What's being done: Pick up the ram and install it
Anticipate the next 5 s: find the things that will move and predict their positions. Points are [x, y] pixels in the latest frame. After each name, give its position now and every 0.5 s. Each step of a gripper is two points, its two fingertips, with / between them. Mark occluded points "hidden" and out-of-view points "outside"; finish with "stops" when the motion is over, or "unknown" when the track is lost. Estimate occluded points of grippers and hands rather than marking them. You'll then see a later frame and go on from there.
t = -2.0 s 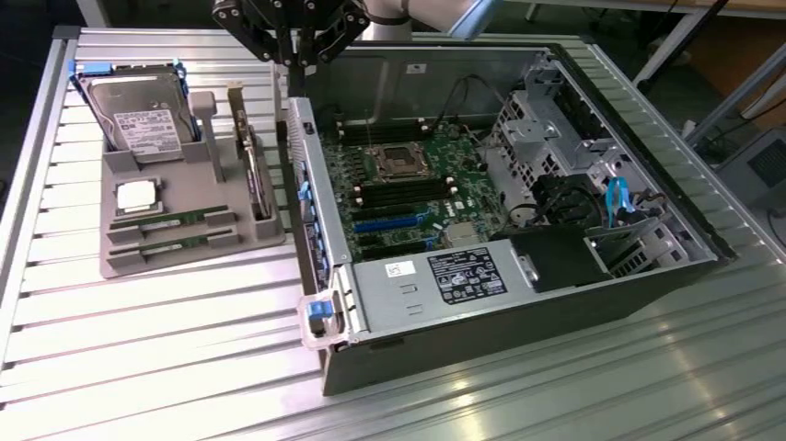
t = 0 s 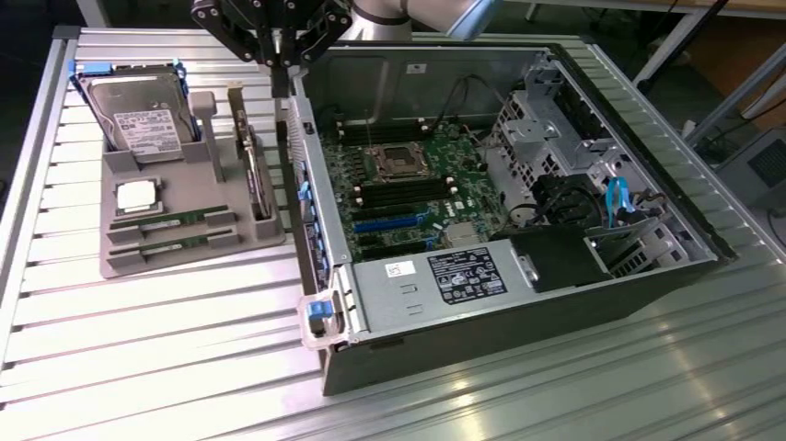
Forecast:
black robot gripper: [276, 98]/[284, 98] [273, 98]/[281, 98] [271, 98]/[279, 98] [268, 98]/[276, 98] [265, 98]/[273, 98] [261, 99]/[270, 99] [258, 99]/[267, 99] [254, 99]/[262, 99] [245, 99]/[254, 99] [232, 100]/[241, 100] [219, 100]/[228, 100]

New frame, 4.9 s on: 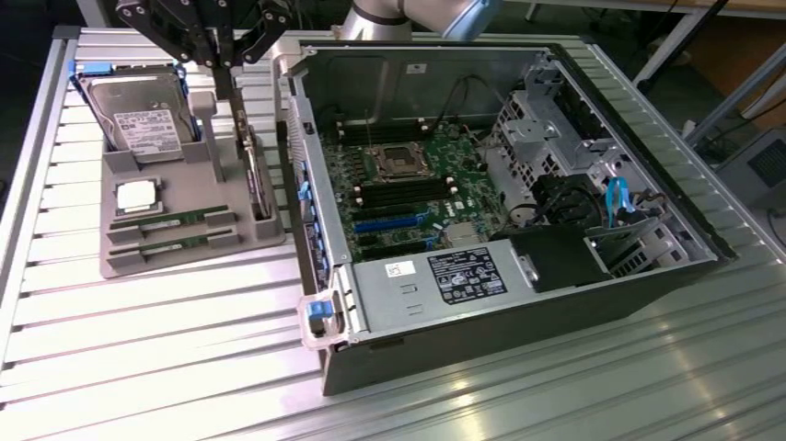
black robot gripper: [221, 100]/[230, 100] [213, 101]/[222, 101] [206, 102]/[216, 102] [205, 108]/[215, 108] stops

